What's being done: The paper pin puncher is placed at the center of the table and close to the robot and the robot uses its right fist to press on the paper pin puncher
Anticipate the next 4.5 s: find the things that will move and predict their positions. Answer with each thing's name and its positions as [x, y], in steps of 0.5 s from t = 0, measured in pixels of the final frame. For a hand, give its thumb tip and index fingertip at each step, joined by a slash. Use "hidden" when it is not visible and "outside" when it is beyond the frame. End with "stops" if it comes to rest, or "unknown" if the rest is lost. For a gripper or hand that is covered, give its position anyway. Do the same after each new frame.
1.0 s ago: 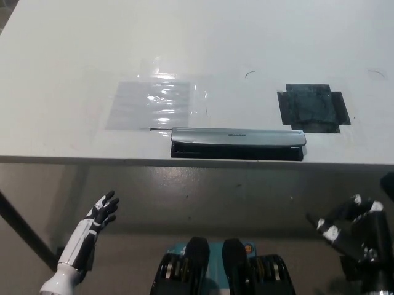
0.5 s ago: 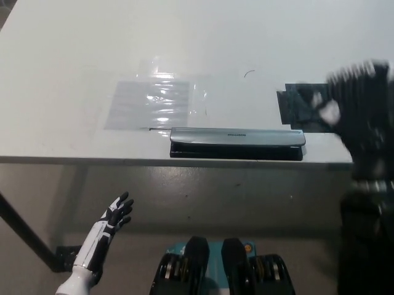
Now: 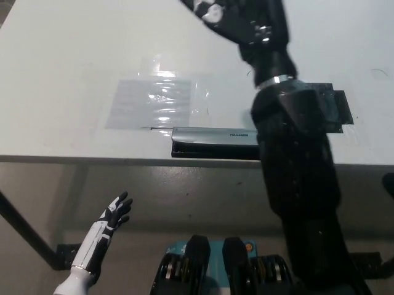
right robot hand: [176, 0]/[197, 0] [175, 69]/[193, 63] [193, 110]/[210, 108] [192, 114]/[210, 112] [200, 109]/[222, 108] [236, 91]/[266, 93] [297, 117]/[324, 120] [316, 207]/[344, 184] [281, 251]/[313, 194] [277, 254]/[308, 198]

